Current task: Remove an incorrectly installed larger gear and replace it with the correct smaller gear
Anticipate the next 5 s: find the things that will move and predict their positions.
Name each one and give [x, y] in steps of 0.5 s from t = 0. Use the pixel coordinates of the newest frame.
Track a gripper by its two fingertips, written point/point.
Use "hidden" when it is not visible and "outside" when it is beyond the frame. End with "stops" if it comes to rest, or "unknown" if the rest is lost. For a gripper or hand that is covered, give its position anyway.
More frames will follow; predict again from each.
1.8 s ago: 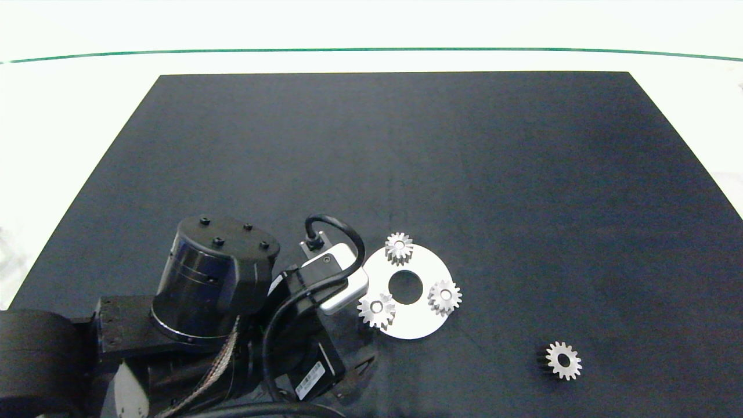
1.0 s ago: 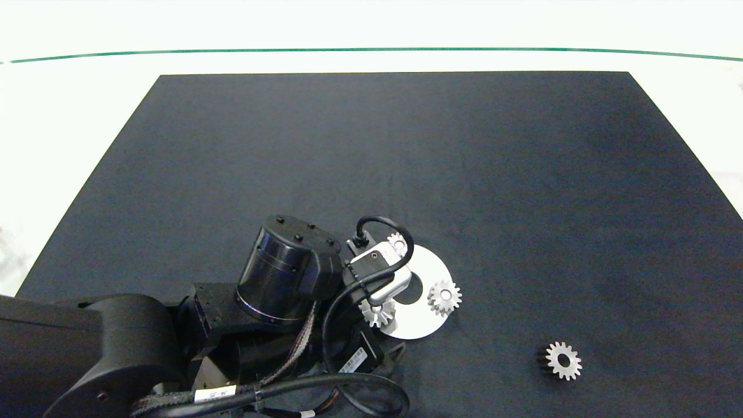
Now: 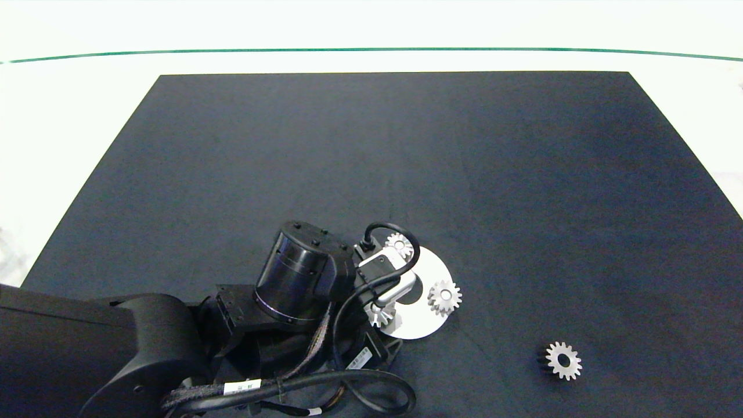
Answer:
larger silver gear: [376, 310] [376, 310] [377, 310] [380, 311] [381, 311] [382, 311] [381, 307] [378, 298] [356, 282] [305, 273] [264, 274]
robot's left gripper: [365, 288]/[398, 342] [370, 291]/[397, 336] [373, 298]/[394, 331] [377, 302]/[392, 326] [379, 305]/[390, 324] [380, 303]/[391, 322] [380, 304]/[391, 323] [380, 296]/[393, 315] [363, 277]/[376, 295] [301, 270]/[314, 285] [262, 275]/[275, 289]

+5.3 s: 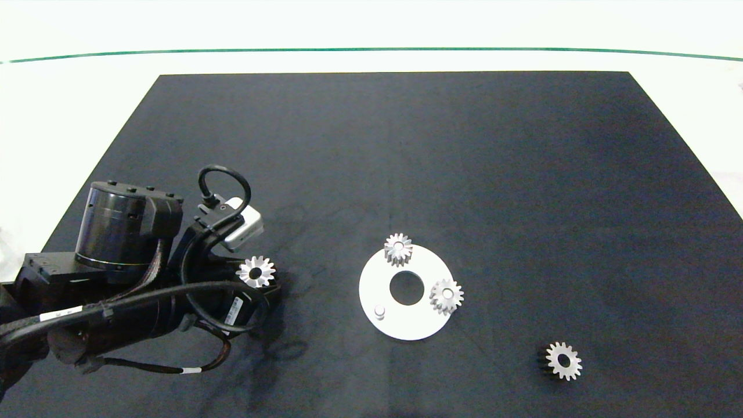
larger silver gear: [257, 273] [252, 282] [248, 287] stops
robot's left gripper: [257, 272]/[270, 285] [253, 281]/[266, 293] [234, 269]/[280, 309] [215, 266]/[267, 305] [174, 261]/[237, 300] [118, 250]/[190, 287] [99, 254]/[174, 290] [95, 256]/[171, 293] [95, 260]/[171, 297] [99, 264]/[174, 301] [101, 270]/[175, 307]
robot's right gripper: outside outside outside outside outside [627, 398]/[680, 347] [572, 395]/[620, 342] [542, 379]/[589, 330] [532, 367]/[575, 326] [534, 368]/[570, 332] [537, 363]/[565, 335]

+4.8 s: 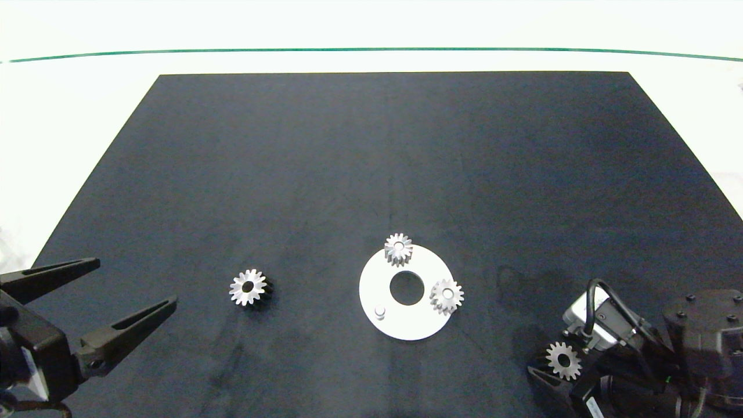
smaller silver gear: [562, 360] [562, 360] [563, 359] [564, 360] [568, 348] [562, 325] [519, 314] [460, 310] [417, 301] [402, 300] [391, 301]
robot's left gripper: [100, 267]/[175, 304] [102, 271]/[176, 308] [103, 271]/[177, 307] [103, 271]/[177, 308] [104, 277]/[178, 314] [93, 275]/[169, 312] [21, 266]/[112, 301] outside/[63, 316] outside/[36, 324] outside/[31, 326] outside/[34, 333]
robot's right gripper: [536, 364]/[567, 333] [540, 362]/[564, 338] [544, 359]/[560, 343] [548, 357]/[557, 349] [552, 347]/[560, 339] [548, 319]/[557, 311] [504, 310]/[512, 301] [447, 311]/[455, 302] [403, 299]/[412, 290] [386, 302]/[395, 293] [374, 302]/[383, 293]

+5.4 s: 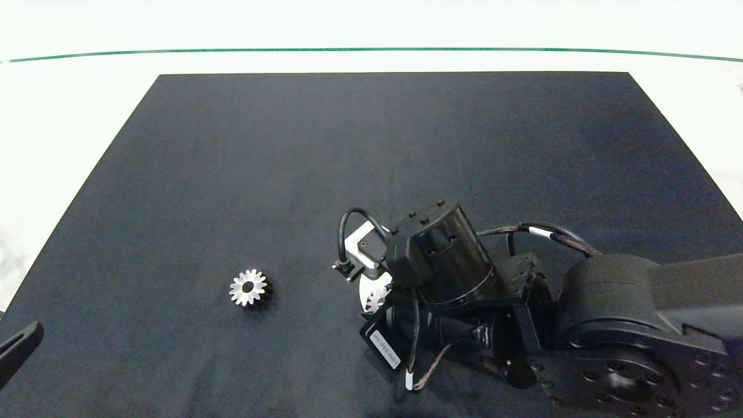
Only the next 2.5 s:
robot's left gripper: outside/[34, 337] outside/[34, 337] outside/[31, 338] outside/[30, 338] outside/[29, 339] outside
robot's right gripper: [371, 303]/[380, 294] [369, 304]/[377, 295] [369, 308]/[378, 299] [345, 335]/[395, 280] [350, 335]/[402, 279] [404, 292]/[462, 247]

